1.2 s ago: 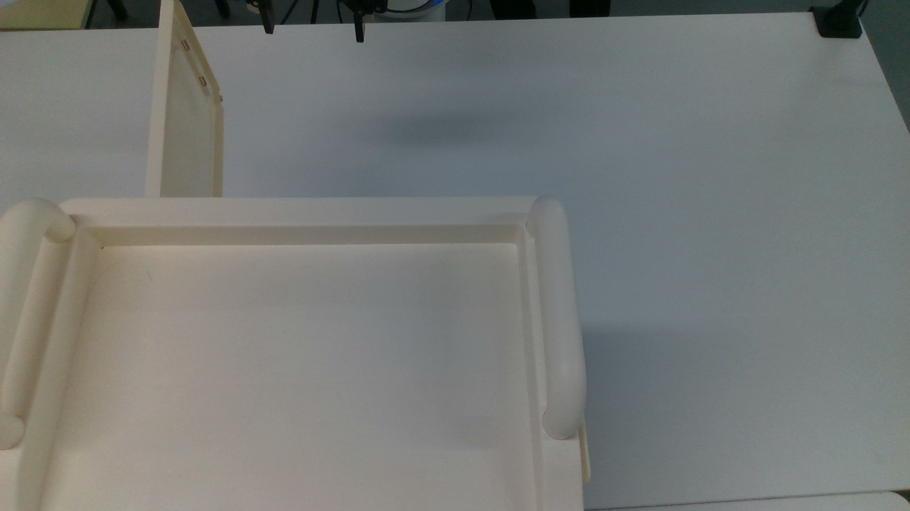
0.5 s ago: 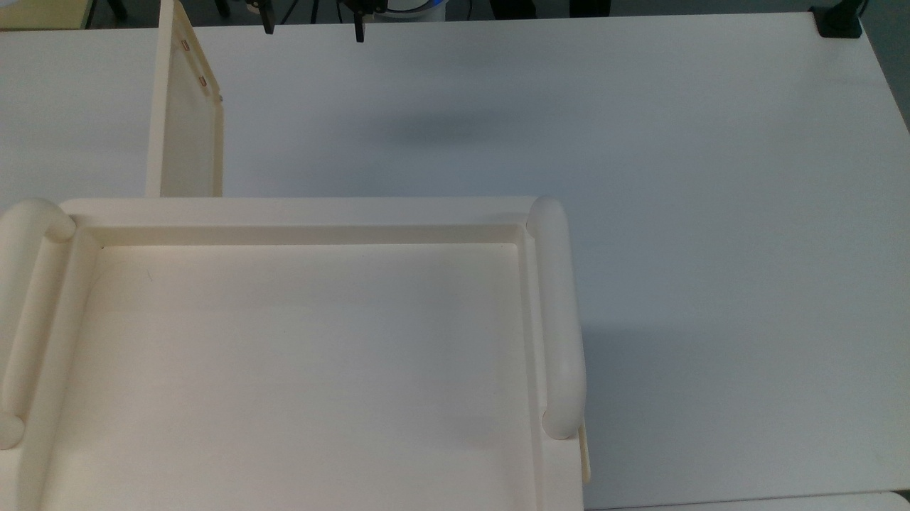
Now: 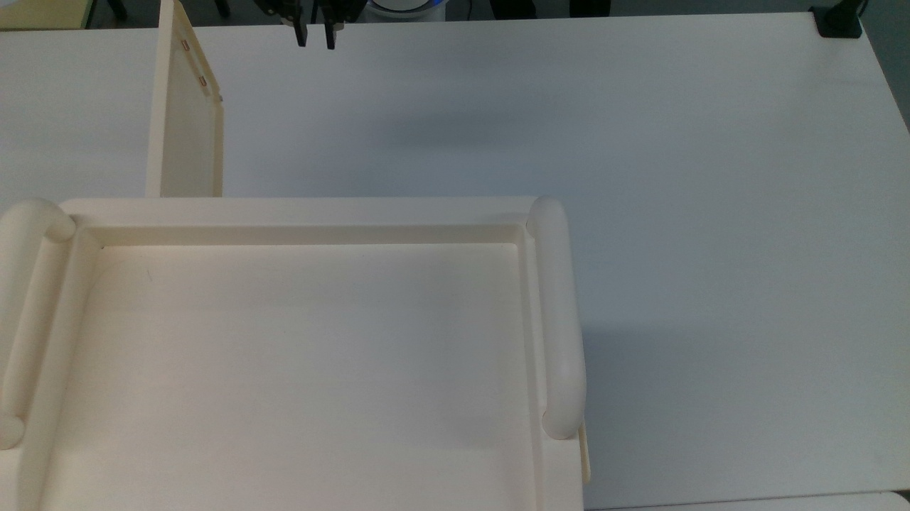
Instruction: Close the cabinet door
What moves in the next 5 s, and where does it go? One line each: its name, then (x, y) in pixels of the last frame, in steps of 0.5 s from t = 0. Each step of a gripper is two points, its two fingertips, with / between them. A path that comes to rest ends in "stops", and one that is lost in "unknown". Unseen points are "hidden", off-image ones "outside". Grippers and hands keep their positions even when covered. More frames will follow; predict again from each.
gripper: (305, 49)/(331, 52) (313, 50)/(313, 50) (265, 4)/(266, 4) outside (92, 27)/(93, 28) (128, 55)/(129, 55) (252, 117)/(252, 117) (251, 122)/(252, 122) (276, 106)/(277, 106) (305, 64)/(306, 64) (287, 47)/(325, 49)

